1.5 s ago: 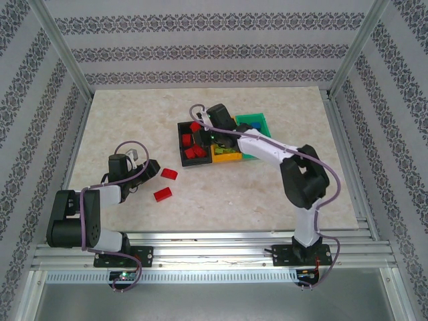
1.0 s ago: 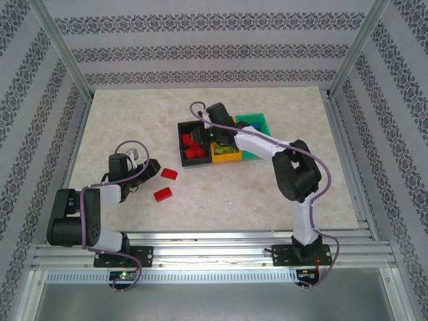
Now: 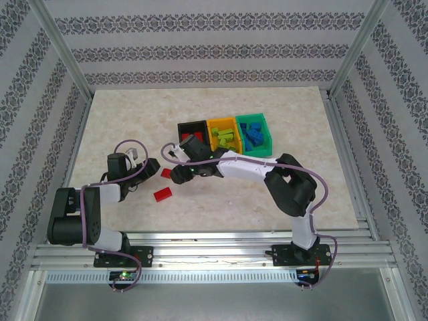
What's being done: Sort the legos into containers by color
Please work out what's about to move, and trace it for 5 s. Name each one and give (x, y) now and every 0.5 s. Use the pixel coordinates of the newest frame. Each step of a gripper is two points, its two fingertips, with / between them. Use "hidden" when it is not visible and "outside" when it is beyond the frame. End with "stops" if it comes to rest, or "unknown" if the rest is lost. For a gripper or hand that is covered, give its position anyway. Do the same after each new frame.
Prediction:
red lego brick: (169, 174) hidden hidden hidden hidden hidden (182, 173) (194, 144) (200, 133) (201, 146) hidden
robot's left gripper: (148, 170)/(158, 163) (140, 171)/(150, 164) (139, 172)/(149, 164) (139, 173)/(149, 165) (140, 174)/(150, 166) (140, 174)/(150, 166) (141, 174)/(151, 166) (142, 172)/(151, 164) stops
robot's right gripper: (173, 177)/(181, 171) (167, 176)/(175, 169) (166, 175)/(174, 167) (166, 178)/(174, 169) (167, 180)/(175, 172) (170, 178)/(174, 173) (184, 182)/(188, 177) (197, 148)/(203, 145) (199, 138)/(205, 137) (197, 145)/(206, 142) (185, 170)/(193, 165)

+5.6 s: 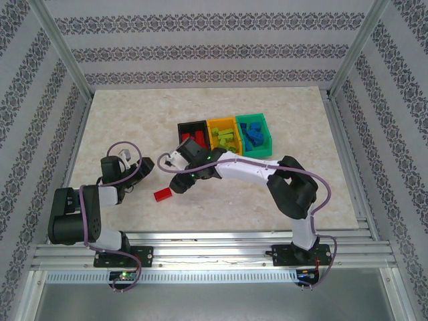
red lego brick: (163, 194) (163, 194) (163, 194) (163, 194) (164, 195) (177, 181) (193, 148) stops
robot's left gripper: (144, 170)/(153, 162) (144, 169)/(153, 162) (144, 169)/(153, 162) (144, 169)/(153, 161) (144, 169)/(153, 161) (145, 169)/(153, 161) (145, 169)/(153, 161) (145, 169)/(154, 161) (142, 170)/(151, 162) (128, 165)/(141, 156) (116, 161)/(134, 149)
robot's right gripper: (174, 187)/(182, 176) (168, 195)/(174, 181) (161, 200)/(168, 183) (160, 202)/(166, 188) (164, 199)/(166, 193) (176, 188)/(179, 183) (194, 144)/(201, 141) (199, 150)/(210, 146) (235, 153)/(249, 148) (281, 146)/(304, 151) (285, 152)/(309, 155)

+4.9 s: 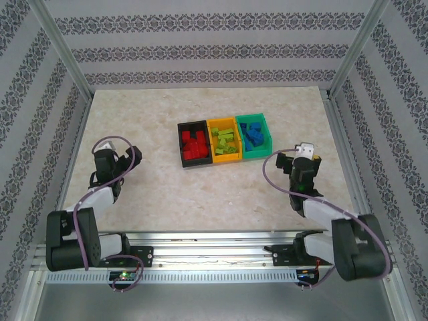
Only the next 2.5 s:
robot's left gripper: (117, 162)/(134, 150) (109, 160)/(130, 151) (111, 155)/(132, 149) (111, 156)/(132, 150) (128, 147)/(150, 147) (126, 149)/(149, 149)
robot's right gripper: (286, 151)/(310, 155) (282, 149)/(306, 152) (279, 146)/(302, 148) stops

